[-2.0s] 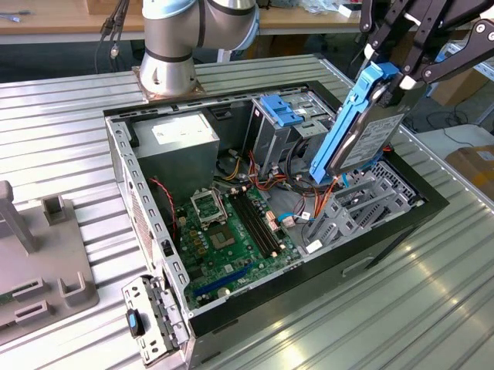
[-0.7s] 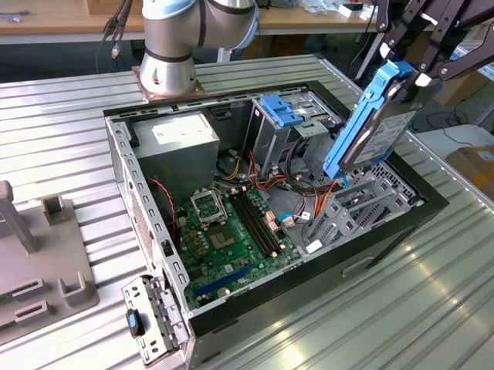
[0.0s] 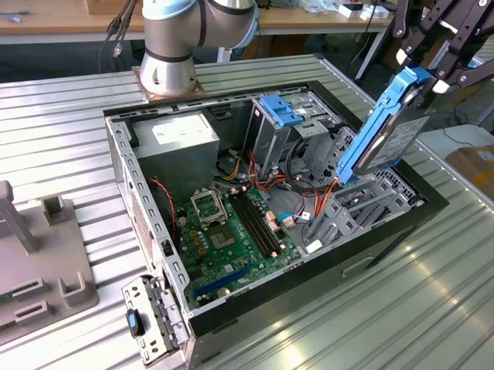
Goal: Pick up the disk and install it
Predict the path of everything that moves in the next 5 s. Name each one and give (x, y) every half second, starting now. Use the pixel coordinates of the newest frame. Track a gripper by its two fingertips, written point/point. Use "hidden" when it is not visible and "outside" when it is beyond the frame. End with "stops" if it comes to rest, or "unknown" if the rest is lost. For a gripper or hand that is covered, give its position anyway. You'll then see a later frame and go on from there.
hard disk in blue caddy: (396, 121) (398, 125) (399, 130) (402, 135) (404, 143) (398, 148) (396, 150) (393, 151) (390, 152) (389, 154) (387, 155)
black two-finger gripper: (401, 92)/(418, 108) (403, 96)/(420, 111) (404, 102)/(421, 117) (407, 108)/(424, 123) (408, 118)/(425, 134) (401, 123)/(417, 139) (397, 126)/(414, 141) (395, 127)/(411, 142) (391, 128)/(407, 143) (390, 130)/(406, 145) (388, 133)/(403, 148)

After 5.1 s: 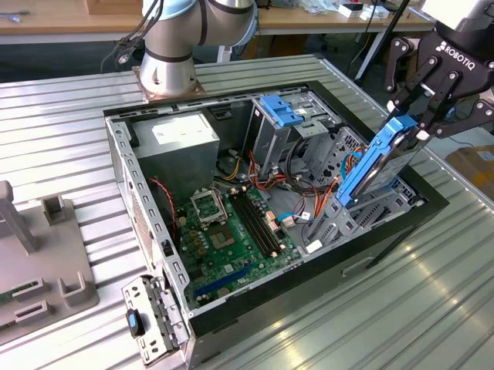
hard disk in blue caddy: (387, 156) (386, 156) (383, 160) (381, 163) (378, 167) (375, 171) (371, 175) (366, 182) (361, 189) (360, 190) (354, 198)
black two-finger gripper: (387, 133)/(403, 149) (387, 134)/(402, 150) (384, 139)/(399, 153) (382, 143)/(396, 157) (379, 147)/(394, 161) (376, 152)/(389, 166) (372, 156)/(385, 171) (367, 164)/(380, 178) (361, 173)/(373, 187) stops

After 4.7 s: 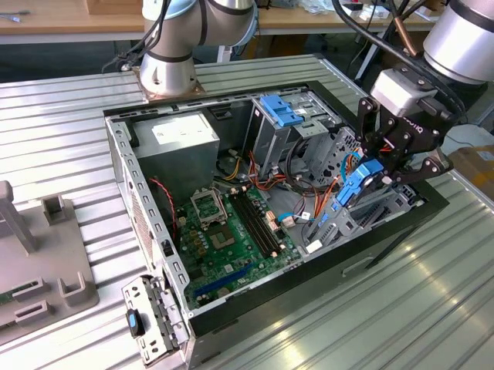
hard disk in blue caddy: (360, 190) (351, 204) (345, 212) stops
black two-finger gripper: (360, 175)/(370, 188) (356, 172)/(372, 190) (354, 170)/(373, 190) (354, 170)/(373, 190) (354, 170)/(373, 190) (355, 170)/(373, 190) (357, 170)/(375, 189) (360, 169)/(378, 188) (363, 168)/(380, 187) (366, 167)/(383, 185) (365, 163)/(382, 182)

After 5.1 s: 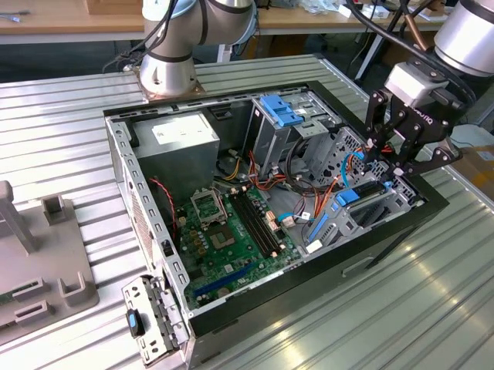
black two-finger gripper: (365, 163)/(382, 182) (365, 163)/(382, 182) (365, 163)/(382, 182) (367, 162)/(384, 180) (370, 159)/(388, 177) (373, 156)/(391, 174) stops

